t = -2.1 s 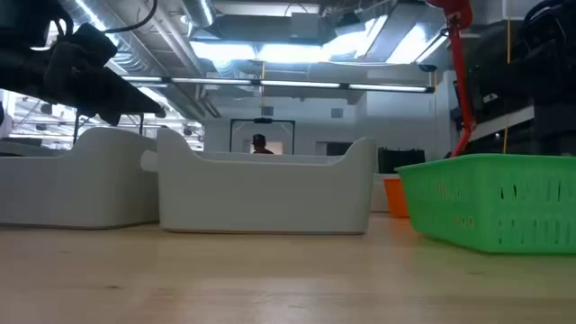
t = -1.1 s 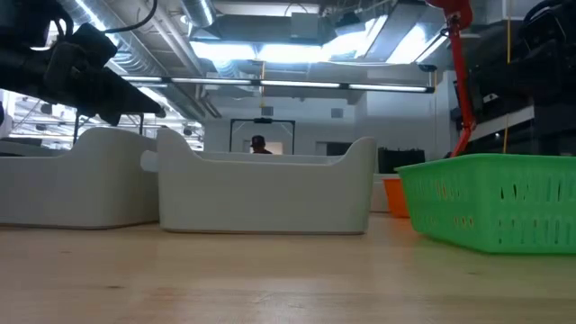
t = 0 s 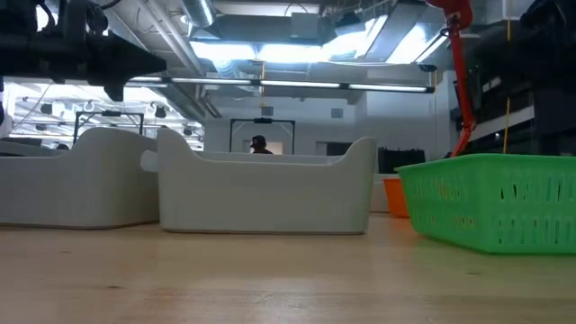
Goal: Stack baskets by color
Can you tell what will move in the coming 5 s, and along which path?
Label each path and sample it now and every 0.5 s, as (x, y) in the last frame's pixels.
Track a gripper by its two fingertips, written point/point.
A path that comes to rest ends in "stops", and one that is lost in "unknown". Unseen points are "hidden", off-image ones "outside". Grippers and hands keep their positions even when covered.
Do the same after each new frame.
gray plastic bin: (266, 189) (266, 189) (266, 189) (266, 189) (266, 189) (266, 189) (287, 128) (331, 71) (330, 100) (305, 154) (289, 187)
green slotted basket: hidden hidden hidden hidden hidden hidden hidden (331, 79) (301, 126) (297, 154) (299, 167)
robot's left gripper: (167, 65)/(167, 65) (167, 67)/(167, 67) (167, 68)/(167, 68) (167, 69)/(167, 68) (167, 81)/(166, 81) (167, 81)/(167, 81) (166, 83)/(166, 83) stops
robot's right gripper: (475, 43)/(475, 43) (436, 6)/(436, 6) (372, 60)/(372, 60) (280, 93)/(280, 94) (256, 152)/(253, 157) (276, 177)/(277, 179) (282, 123)/(281, 124) (344, 55)/(344, 55) (325, 113)/(325, 114) (293, 164)/(293, 164) (290, 148)/(289, 151)

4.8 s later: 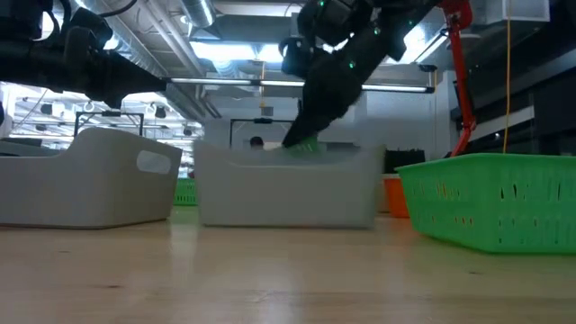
gray plastic bin: (288, 187) (290, 188) (291, 188) (297, 168) (323, 91) (359, 129) (365, 149) (368, 157) stops
green slotted basket: (299, 167) hidden hidden hidden (297, 195) stops
green slotted basket: (497, 203) (498, 203) (499, 203) (502, 203) (511, 204) stops
robot's right gripper: (285, 144)/(285, 146) (296, 155)/(294, 158) (307, 162)/(305, 164) (301, 171)/(301, 171) (334, 75)/(334, 75) (367, 122)/(367, 122) (364, 148)/(364, 148) (364, 149)/(363, 147) (362, 146)/(361, 145) (360, 143)/(360, 143) (365, 139)/(365, 139)

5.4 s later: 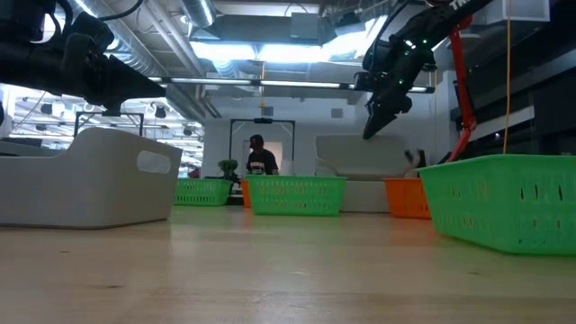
gray plastic bin: (365, 158) (365, 158) (365, 157) (365, 156) (364, 172) (364, 178) (363, 179) (362, 180) (358, 180) (355, 181) (353, 181)
robot's right gripper: (364, 138)/(364, 138) (365, 140)/(364, 140) (362, 138)/(362, 138) (367, 142)/(367, 142) (366, 154)/(365, 155) (361, 129)/(358, 134) (365, 169)/(362, 171) (362, 181)/(360, 182) (351, 173)/(350, 173) (353, 173)/(353, 174) (350, 166)/(349, 167)

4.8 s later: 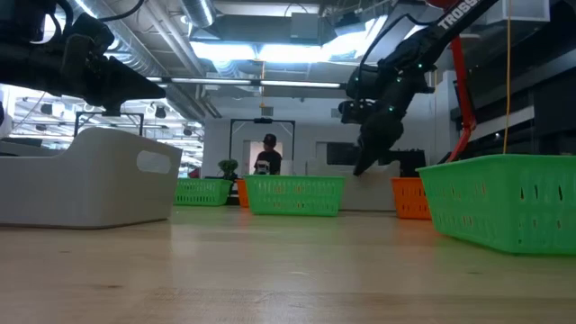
robot's right gripper: (356, 173)/(355, 174) (344, 163)/(344, 162) (378, 174)/(379, 172) (382, 175)/(383, 173) (357, 162)/(356, 161) (353, 161)/(350, 163) (336, 178)/(336, 178) (336, 178)/(336, 178) (344, 153)/(344, 155) (433, 132)/(433, 136) (513, 157)/(513, 160)

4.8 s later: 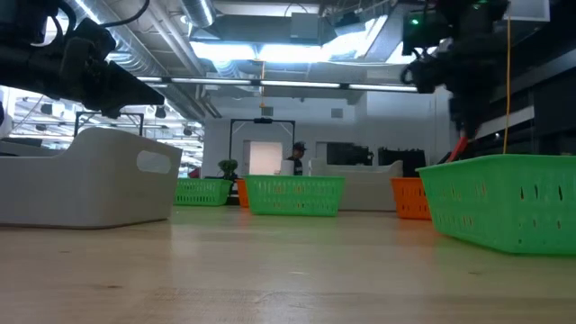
green slotted basket: (294, 195) (294, 195) (285, 195) (283, 195) (281, 195) (281, 195) (282, 194) (288, 189) (293, 183) (298, 179) (301, 176)
orange slotted basket: (439, 198) (439, 198) (391, 198) (387, 198) (383, 198) (383, 198) (385, 198) (391, 198) (397, 199) (402, 199) (403, 199)
robot's left gripper: (164, 99)/(164, 99) (164, 99)/(164, 99) (164, 99)/(164, 99) (164, 98)/(164, 98) (188, 77)/(188, 77) (248, 88)/(248, 88) (269, 140)/(268, 139) (279, 164)/(277, 164) (280, 169)/(278, 169) (281, 190)/(279, 191) (289, 145)/(288, 145)
robot's right gripper: (472, 134)/(472, 139) (522, 183)/(526, 180) (415, 205)/(419, 204) (392, 177)/(395, 176) (400, 158)/(403, 158) (447, 126)/(451, 126) (462, 98)/(465, 99) (467, 97)/(469, 99) stops

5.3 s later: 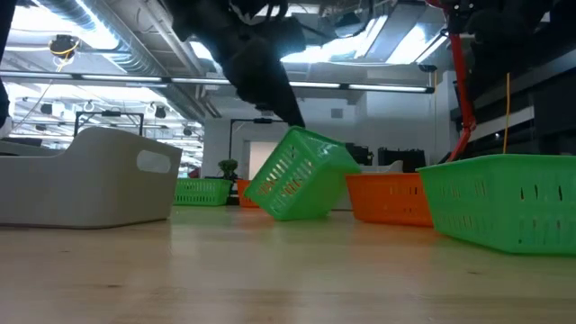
green slotted basket: (302, 175) (302, 184) (302, 194) (302, 196) (299, 195) (263, 164) (221, 134) (194, 140) (192, 151) (195, 159) (195, 167)
robot's left gripper: (304, 128)/(303, 127) (278, 144)/(277, 142) (272, 151)/(273, 151) (271, 160)/(280, 157) (270, 187)/(279, 187) (271, 184)/(272, 184) (219, 108)/(219, 109) (200, 124)/(200, 124) (196, 142)/(196, 142) (202, 148)/(201, 148) (203, 147)/(202, 149)

